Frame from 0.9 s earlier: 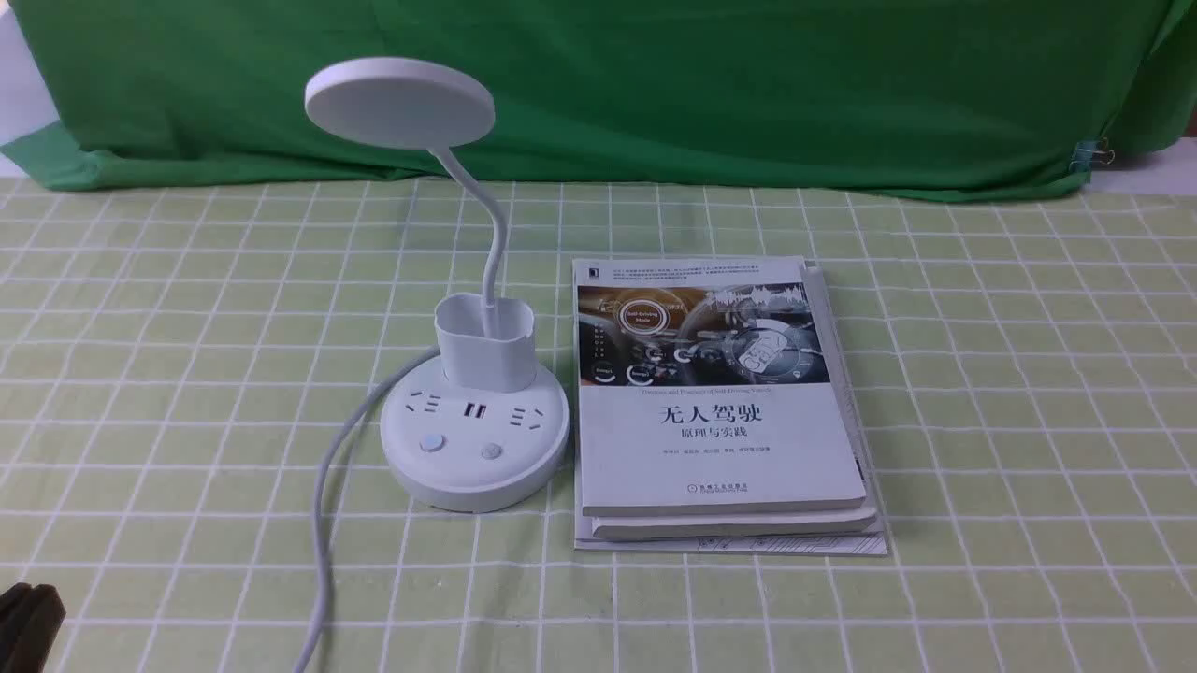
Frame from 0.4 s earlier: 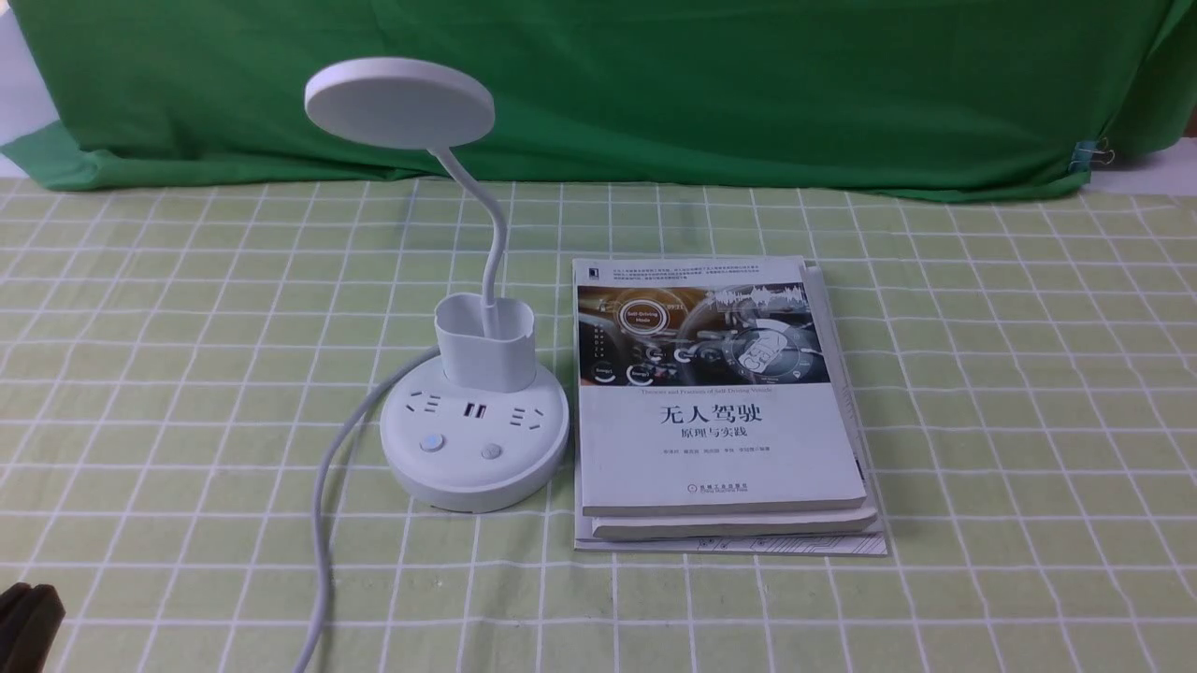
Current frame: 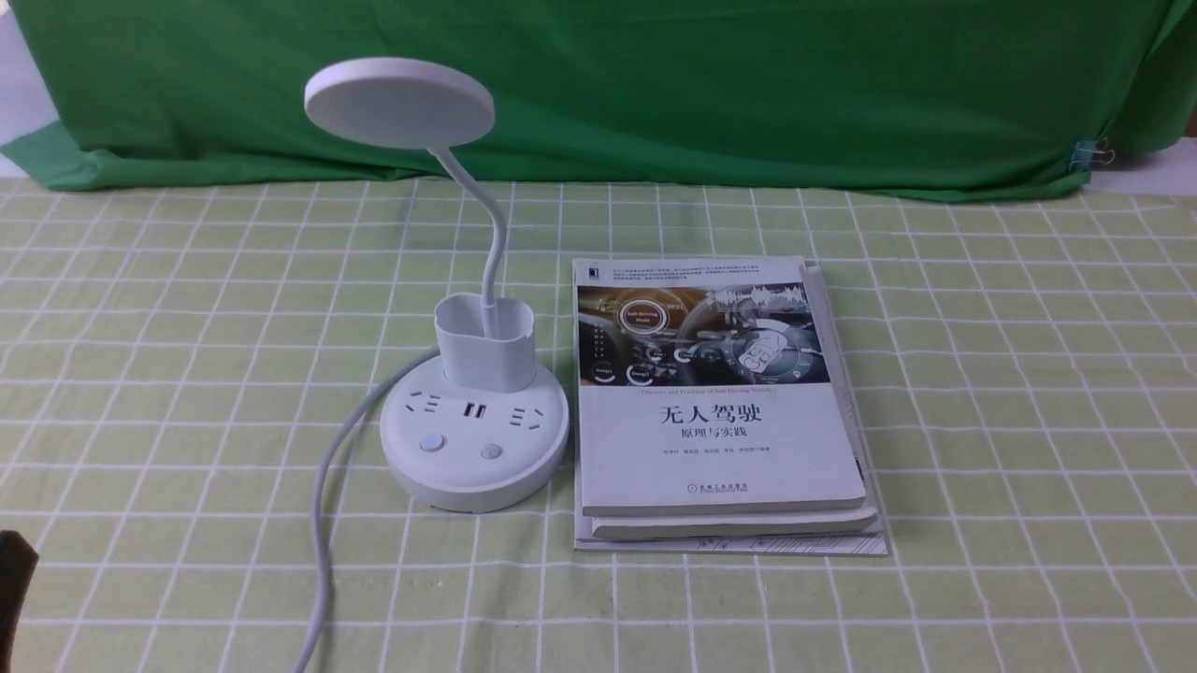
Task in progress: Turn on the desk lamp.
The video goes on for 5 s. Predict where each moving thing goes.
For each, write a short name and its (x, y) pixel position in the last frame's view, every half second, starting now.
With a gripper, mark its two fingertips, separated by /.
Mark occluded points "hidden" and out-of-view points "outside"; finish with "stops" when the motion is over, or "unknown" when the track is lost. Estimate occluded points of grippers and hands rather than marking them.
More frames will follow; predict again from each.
robot's left gripper: (5, 551)/(9, 552) outside outside (132, 300)/(135, 299) (348, 464)/(351, 464) (488, 431)/(490, 432) (496, 442)/(498, 443) (471, 433)/(473, 435) (330, 488)/(333, 489) (199, 513)/(203, 515) (191, 508)/(194, 509)

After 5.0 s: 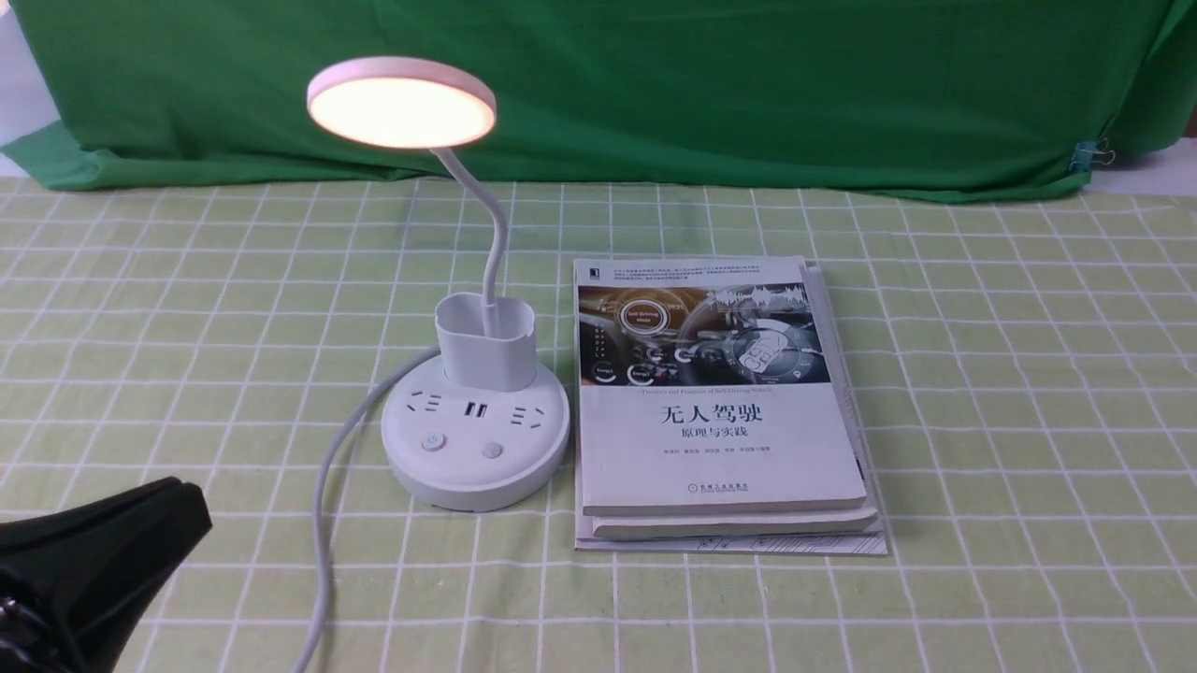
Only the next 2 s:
robot's left gripper: (191, 508)/(194, 509) (97, 559)/(101, 560) (68, 589)/(72, 589) (69, 593)/(73, 593) (77, 615)/(81, 616)

